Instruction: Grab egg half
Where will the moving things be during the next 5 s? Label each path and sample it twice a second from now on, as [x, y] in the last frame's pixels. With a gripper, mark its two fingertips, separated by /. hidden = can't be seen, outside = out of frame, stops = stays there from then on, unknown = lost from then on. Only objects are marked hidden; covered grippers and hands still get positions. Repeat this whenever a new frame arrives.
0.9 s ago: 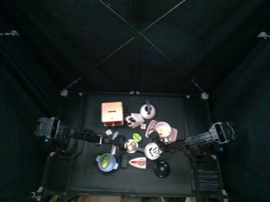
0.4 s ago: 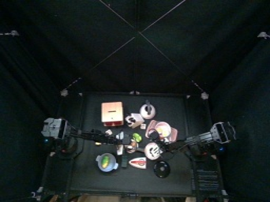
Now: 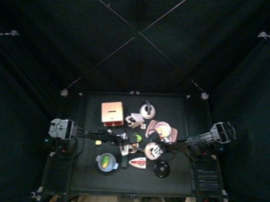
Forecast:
left gripper: [134, 141]/[133, 151] [134, 141]/[133, 151] [134, 141]/[132, 150] [133, 140]/[132, 149] [132, 140]/[131, 147] [130, 139]/[129, 147] [126, 139]/[125, 147] [122, 139]/[121, 149] [120, 141]/[119, 150] [123, 141]/[122, 151] [124, 142]/[123, 151]

